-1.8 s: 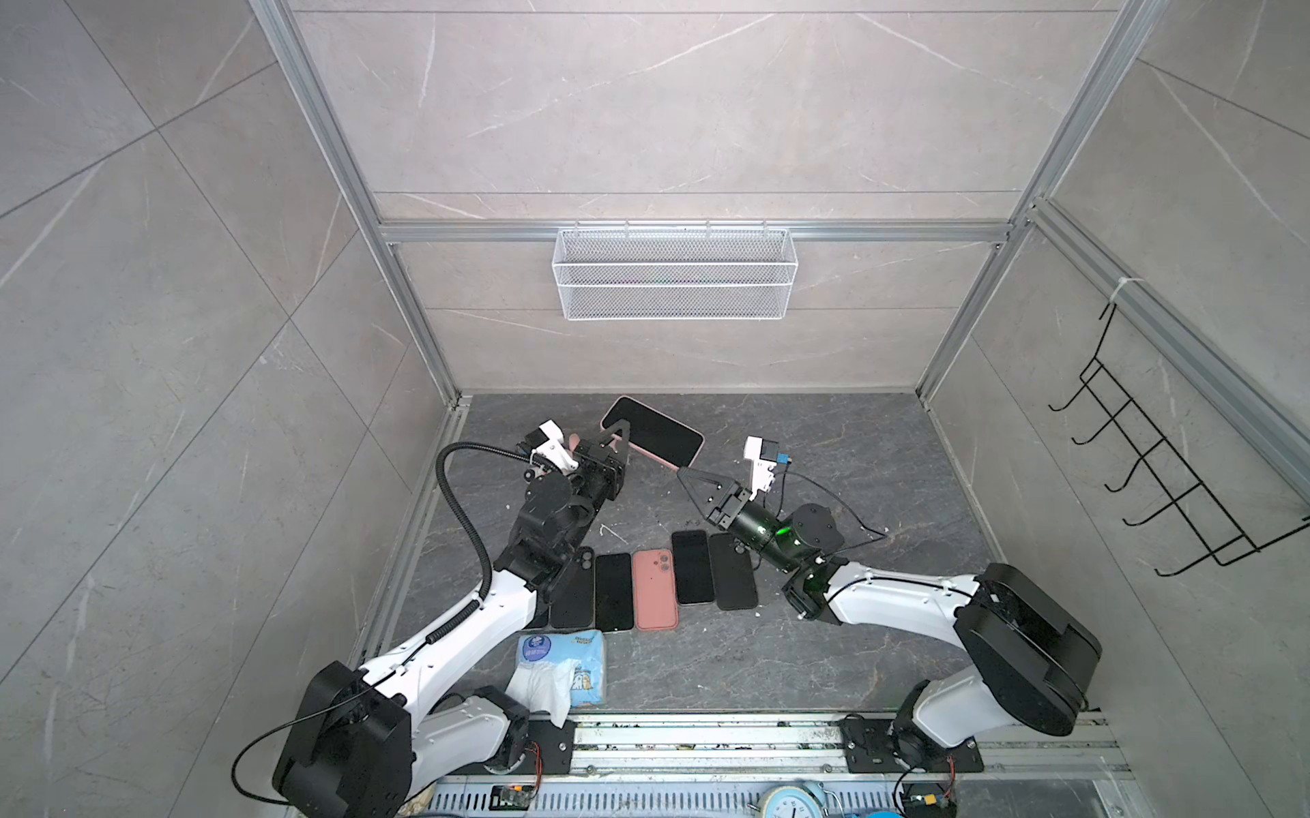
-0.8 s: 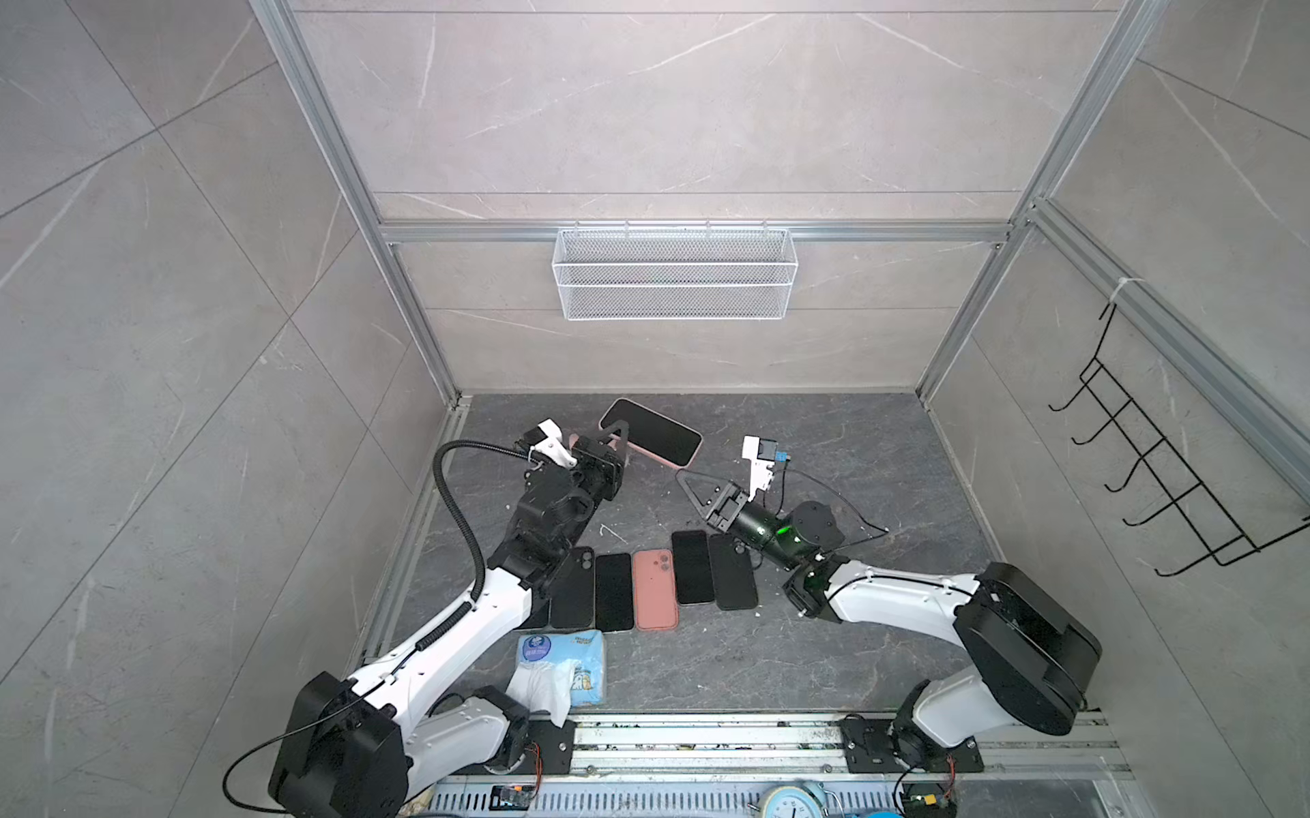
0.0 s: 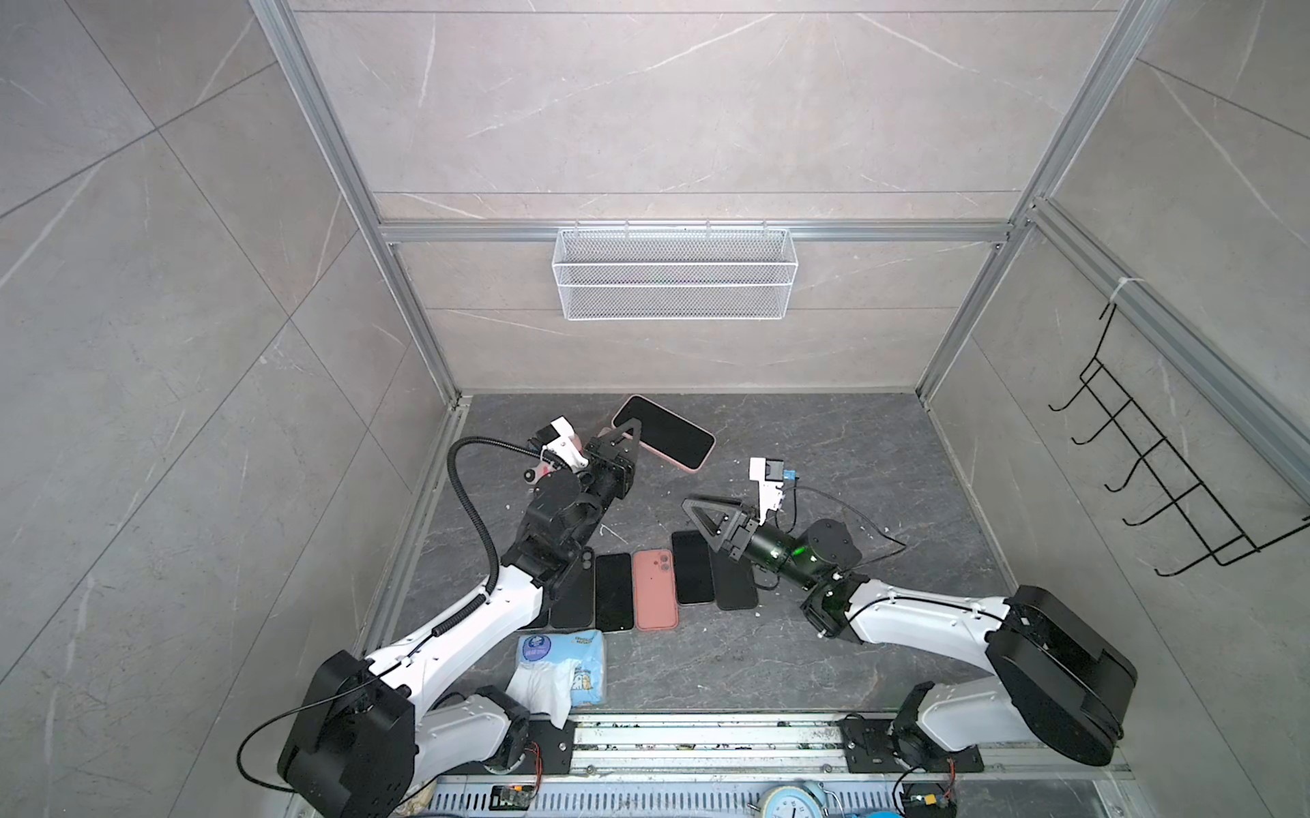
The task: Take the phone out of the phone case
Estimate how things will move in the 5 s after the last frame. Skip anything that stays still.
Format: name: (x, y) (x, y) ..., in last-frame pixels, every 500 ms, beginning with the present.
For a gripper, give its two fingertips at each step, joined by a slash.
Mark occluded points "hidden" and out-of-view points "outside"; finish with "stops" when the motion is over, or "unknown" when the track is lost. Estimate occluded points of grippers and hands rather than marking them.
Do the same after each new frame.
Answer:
black smartphone: (663, 434) (669, 429) (668, 431) (668, 433) (671, 431) (678, 431) (676, 436) (687, 458) (694, 469) stops
pink phone case: (663, 434) (669, 431) (668, 432) (668, 434) (671, 434) (678, 434) (676, 438) (687, 458) (694, 469) stops
left gripper: (639, 421)/(637, 434) (643, 419)/(641, 431) (642, 421)/(640, 433) (641, 423)/(639, 435) (645, 420)/(643, 433) (654, 416)/(652, 429) (656, 416)/(654, 427) (680, 432)/(676, 436) (688, 442)/(684, 446) stops
right gripper: (686, 497)/(690, 509) (692, 483)/(696, 493) (691, 471)/(694, 480) (691, 467)/(694, 475) (691, 470)/(695, 478) (704, 478)/(707, 487) (736, 487)/(738, 497) (736, 498)/(736, 509) (724, 512)/(714, 533) stops

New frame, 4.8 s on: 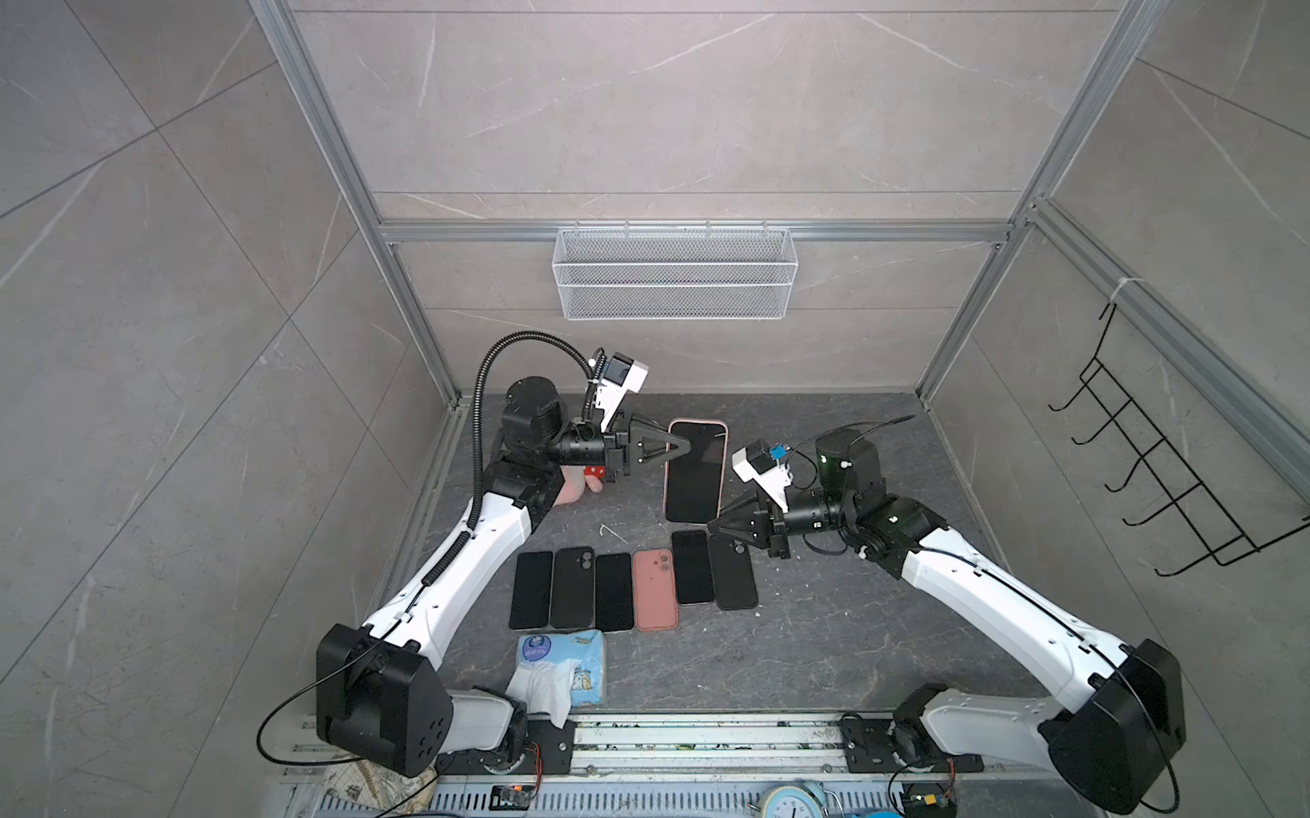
black smartphone: (696, 470) (708, 474) (711, 483) (712, 490) (710, 489) (710, 489) (708, 487) (709, 486) (709, 487) (713, 493) (716, 500)
pink phone case: (696, 470) (708, 474) (711, 483) (712, 490) (710, 489) (710, 489) (708, 487) (709, 486) (709, 487) (713, 493) (716, 500)
left gripper: (690, 446)/(686, 450) (710, 444)/(704, 450) (715, 453)/(709, 458) (718, 458)/(712, 462) (714, 456)/(708, 460) (714, 454)/(708, 458) (712, 454)/(706, 458) (714, 453)/(707, 457) (713, 455)/(707, 459) (713, 462)/(707, 466) (714, 469)/(708, 473)
right gripper: (716, 517)/(708, 528) (720, 515)/(714, 530) (731, 518)/(722, 536) (741, 517)/(729, 539) (729, 515)/(723, 528) (733, 515)/(727, 530) (733, 516)/(725, 530) (732, 517)/(724, 533) (730, 519)/(723, 535) (734, 523)/(729, 537) (738, 527)/(736, 539)

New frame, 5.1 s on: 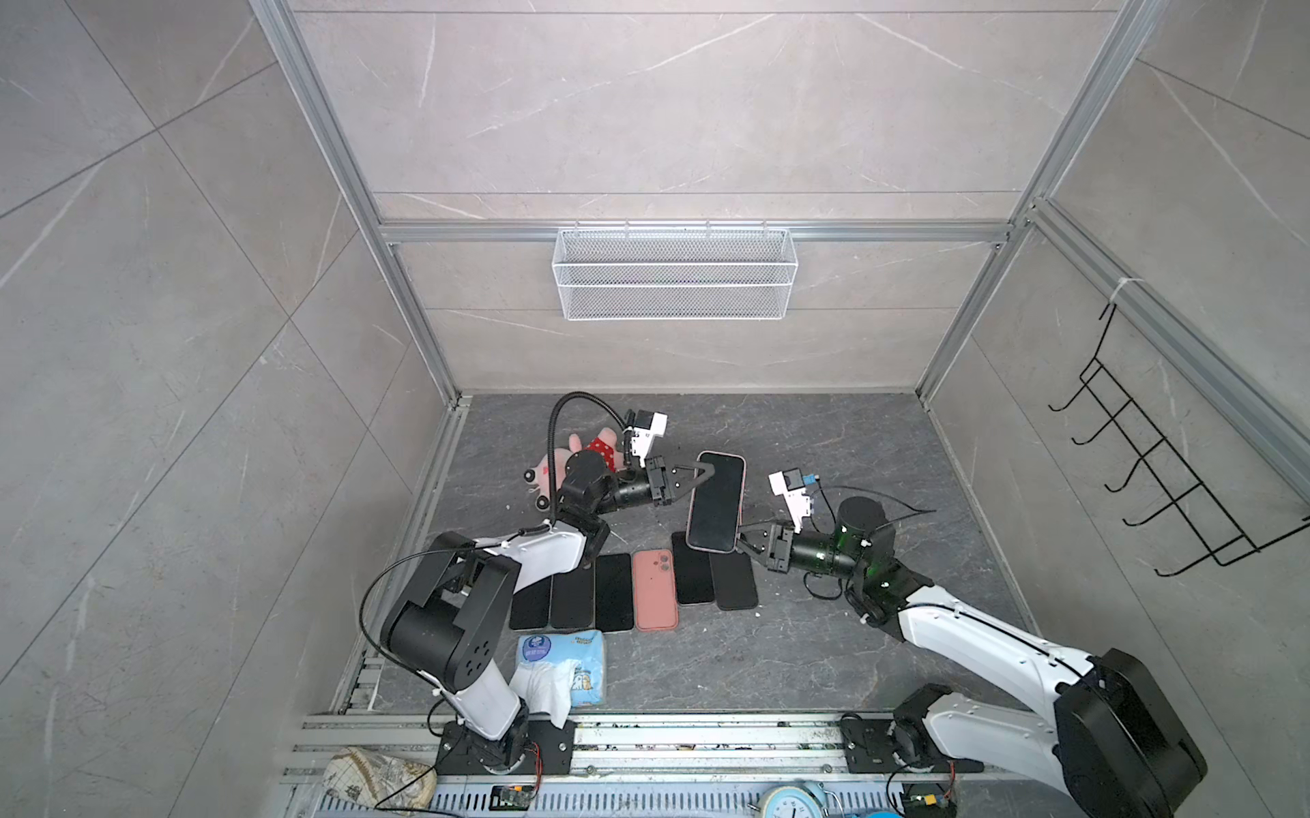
black smartphone: (716, 501) (716, 509) (725, 521) (726, 521) (729, 524) (735, 536) (746, 553) (763, 565) (780, 577) stops
pink phone case: (716, 501) (716, 513) (725, 528) (726, 528) (727, 530) (738, 539) (772, 539) (830, 522) (888, 505) (866, 515) (844, 526)
left gripper: (714, 470)/(708, 474) (706, 476)/(696, 487) (720, 517)/(712, 530) (729, 525)/(723, 539) (737, 529)/(733, 544) (743, 536)/(741, 550) (754, 554)/(753, 568) (771, 570)/(771, 583) (788, 585)/(790, 597) (788, 590)/(789, 603) (788, 596)/(789, 608)
right gripper: (739, 528)/(737, 540) (737, 536)/(735, 544) (741, 542)/(739, 550) (741, 542)/(739, 550) (739, 542)/(737, 550) (743, 546)/(742, 555) (774, 548)/(773, 558) (832, 538)/(834, 547) (890, 528)/(894, 536) (872, 536)/(876, 544) (853, 545)/(857, 552)

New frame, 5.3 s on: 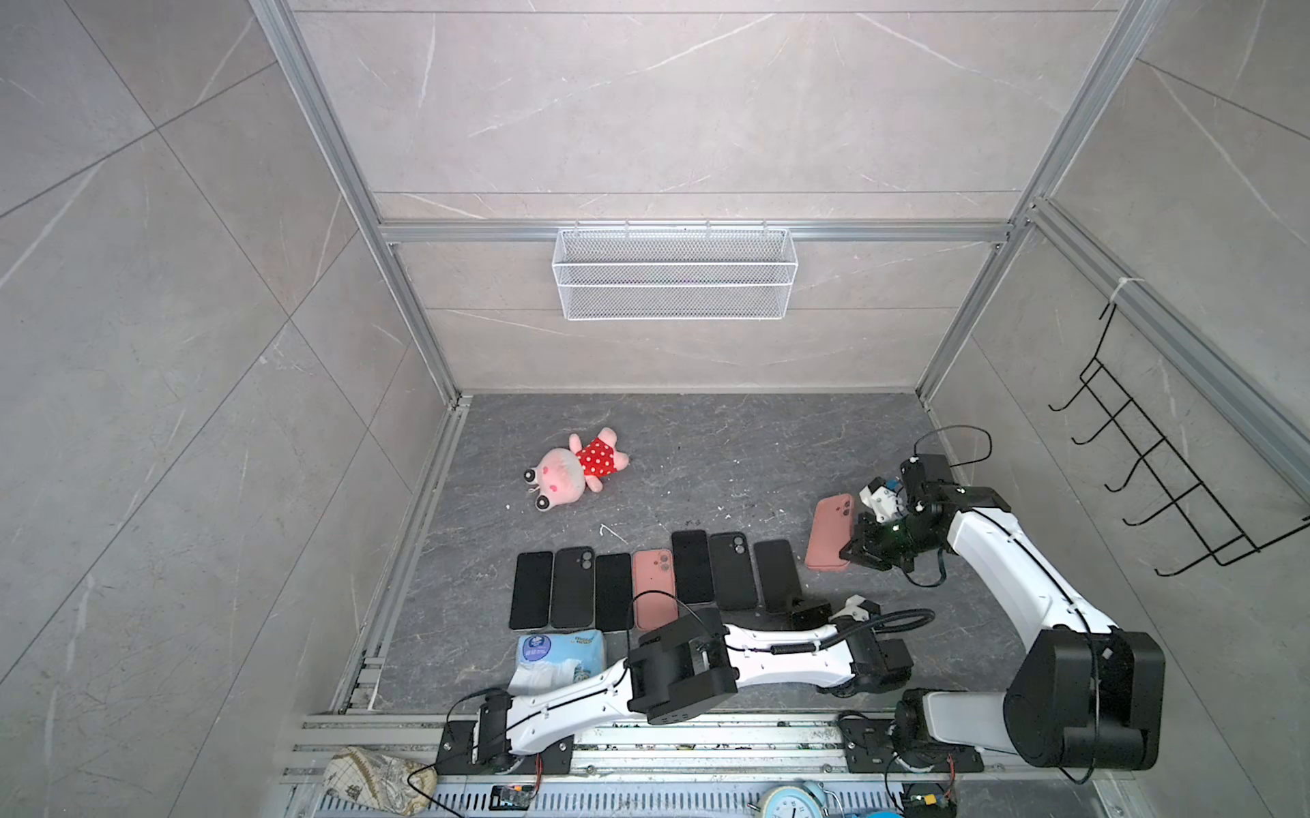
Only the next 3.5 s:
pink phone case: (831, 532) (823, 546) (815, 558) (813, 567) stops
left gripper: (788, 599)/(788, 611) (778, 587)/(780, 599) (762, 585)/(770, 597) (700, 569)/(717, 577) (694, 550)/(718, 559) (585, 546)/(617, 548) (477, 545)/(515, 539) (499, 530)/(540, 526)
right gripper: (841, 550)/(845, 556) (833, 562)/(837, 569) (827, 573)/(831, 579) (827, 567)/(829, 586) (807, 553)/(809, 582) (811, 534)/(813, 567) (827, 518)/(828, 549) (833, 503)/(829, 536)

